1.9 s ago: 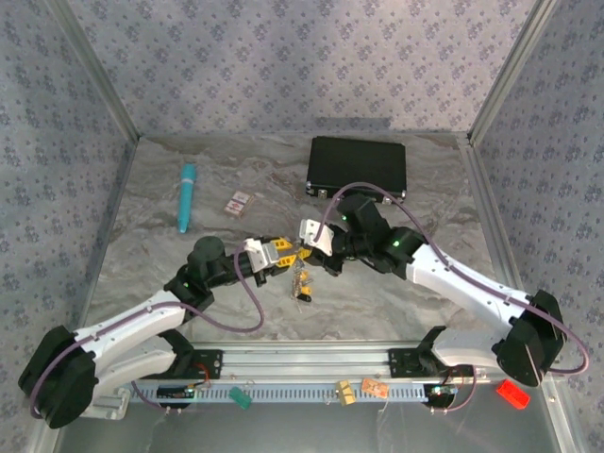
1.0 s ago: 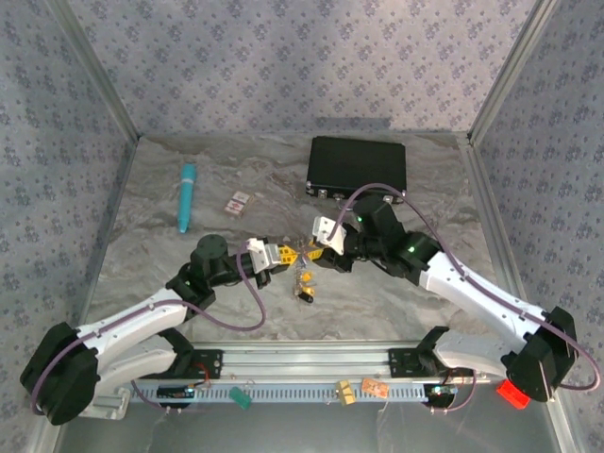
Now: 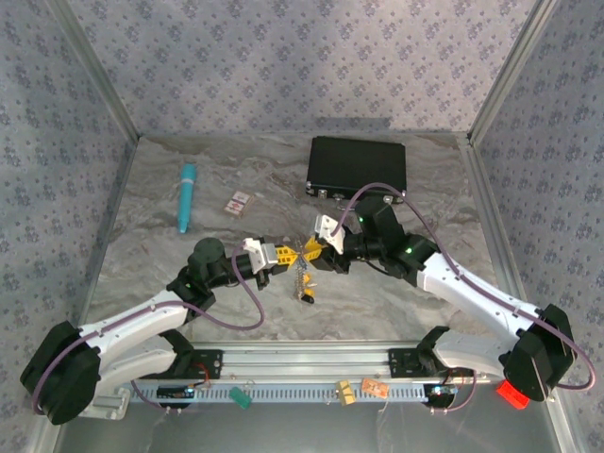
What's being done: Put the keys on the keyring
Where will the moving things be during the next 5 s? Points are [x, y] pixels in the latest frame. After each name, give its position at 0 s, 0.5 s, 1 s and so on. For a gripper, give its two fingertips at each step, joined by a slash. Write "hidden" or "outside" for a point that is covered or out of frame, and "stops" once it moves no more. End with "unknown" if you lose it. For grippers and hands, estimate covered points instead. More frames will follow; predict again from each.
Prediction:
robot's right gripper: [305, 257]/[307, 249] [305, 256]/[305, 256] [307, 260]/[308, 252] [305, 260]/[306, 252] [303, 257]/[305, 251] [304, 255]/[304, 254] [302, 262]/[302, 262] [308, 263]/[310, 253] [303, 263]/[303, 258] [302, 261]/[303, 256] [306, 265]/[308, 254]

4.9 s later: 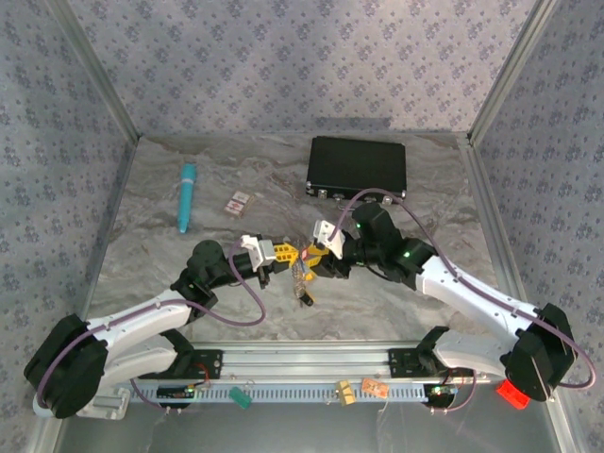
large metal keyring: [298, 267] [297, 267] [297, 267] [300, 268] [298, 268] [281, 263] [265, 266] [275, 271] [291, 276] [308, 280] [308, 280]
key with blue tag: [304, 263] [299, 263] [300, 261] [303, 263] [305, 262] hidden hidden hidden hidden [338, 298] [338, 298]
robot's left gripper: [298, 252]/[298, 252] [298, 252]/[298, 252] [297, 250]/[297, 250] [296, 252]/[296, 252] [280, 227]/[297, 256] [178, 221]/[210, 211] [166, 226]/[197, 211] [171, 231]/[201, 216] [168, 225]/[202, 214] [159, 231]/[194, 225] [170, 225]/[202, 222]
robot's right gripper: [306, 264]/[309, 253] [299, 267]/[301, 256] [300, 257]/[300, 256] [307, 251]/[307, 250] [310, 248]/[310, 248] [267, 235]/[267, 234] [281, 259]/[281, 258] [339, 285]/[339, 283] [354, 259]/[359, 247] [413, 230]/[429, 229] [404, 224]/[418, 223]

